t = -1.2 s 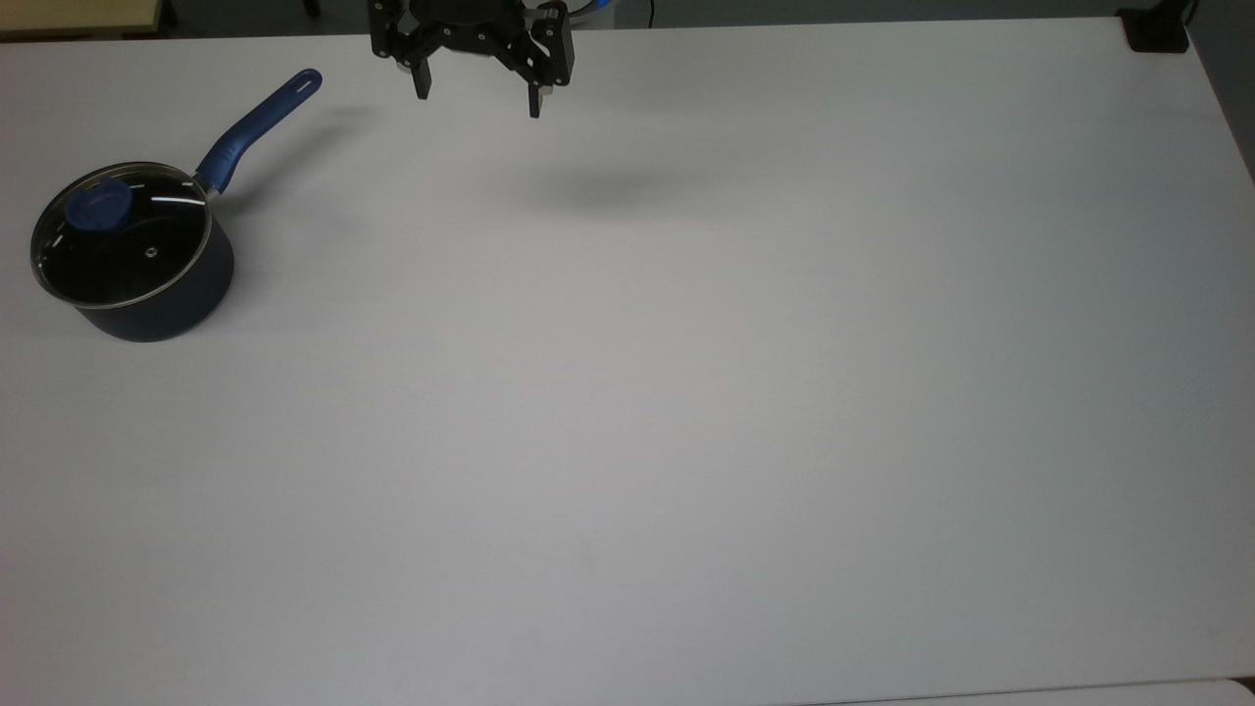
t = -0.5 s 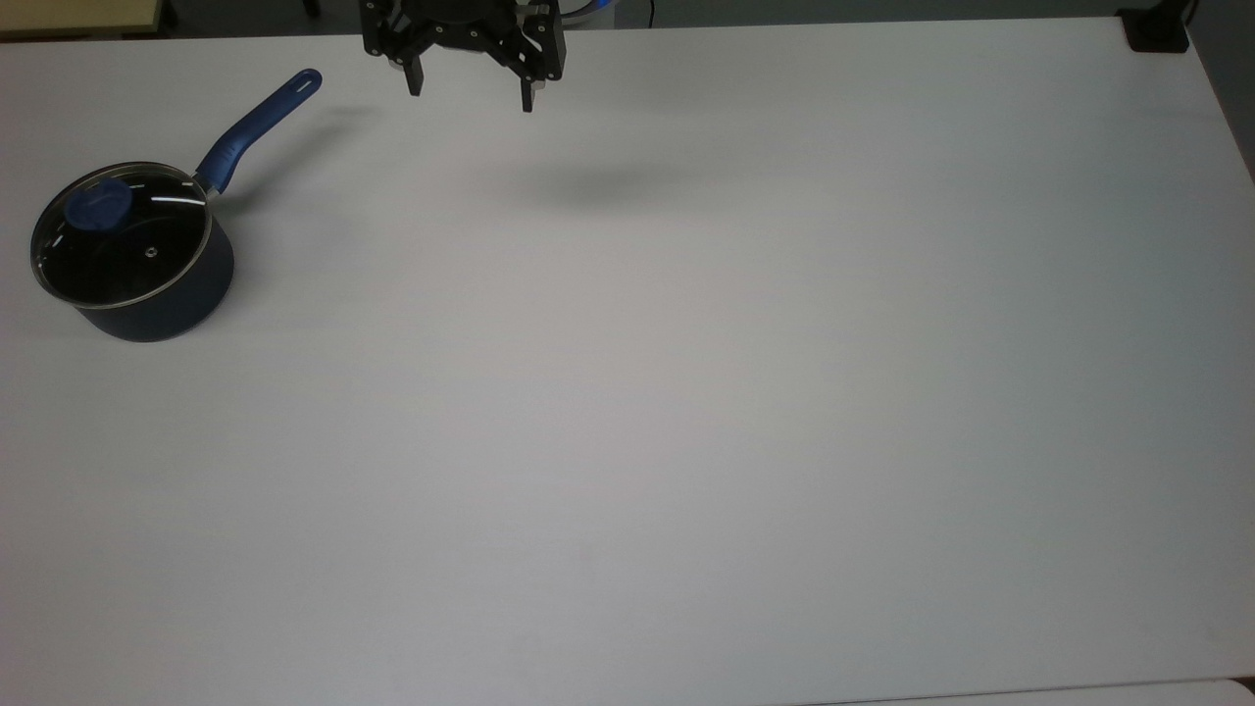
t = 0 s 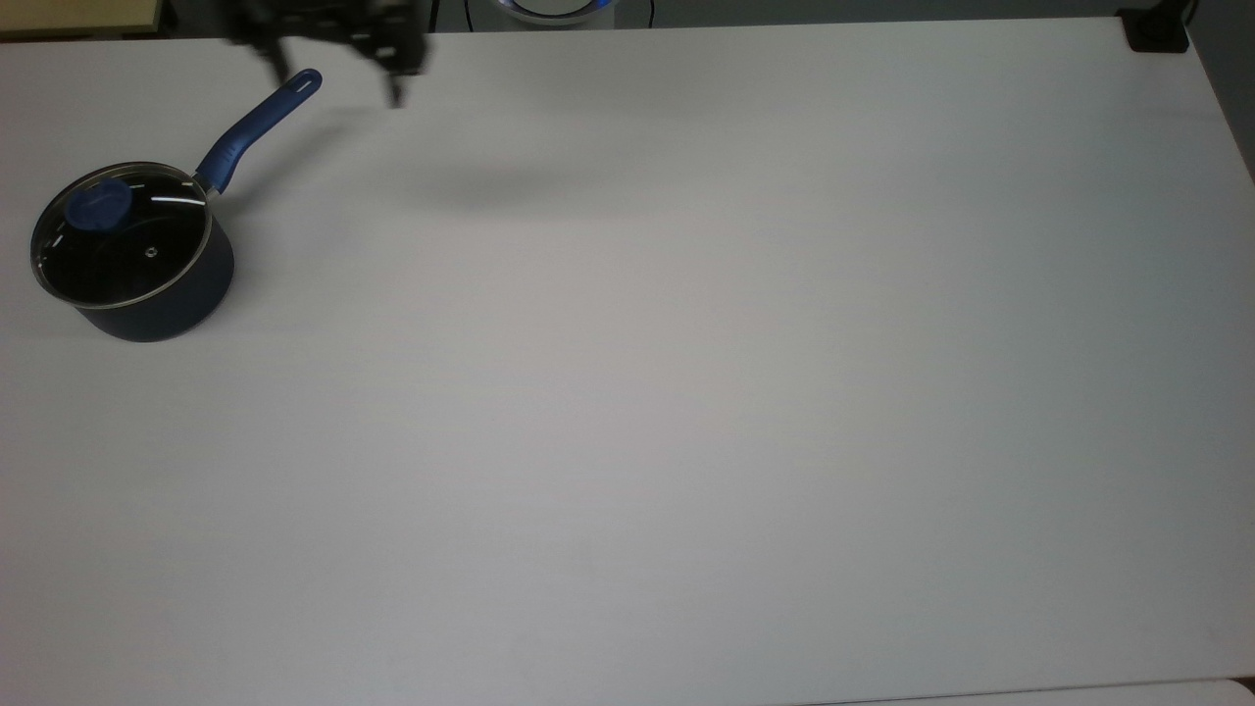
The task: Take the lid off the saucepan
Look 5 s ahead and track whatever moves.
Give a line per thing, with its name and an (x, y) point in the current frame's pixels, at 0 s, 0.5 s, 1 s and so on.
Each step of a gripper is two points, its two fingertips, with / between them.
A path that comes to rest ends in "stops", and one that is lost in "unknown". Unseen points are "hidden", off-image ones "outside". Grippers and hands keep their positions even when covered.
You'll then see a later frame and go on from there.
glass lid with blue knob: (120, 233) (120, 233) (120, 233) (120, 233) (120, 235) (133, 235) (236, 236) (438, 248) (547, 262) (545, 283) (543, 292)
gripper: (283, 92)/(386, 113) (104, 119)/(177, 167) (66, 118)/(83, 188) (81, 166)/(91, 235) (96, 198)/(107, 258) (95, 211)/(104, 251) (181, 213)/(213, 246) (416, 248)/(465, 270) (520, 274)/(568, 289) (512, 283)/(581, 305) (503, 230)/(595, 254)

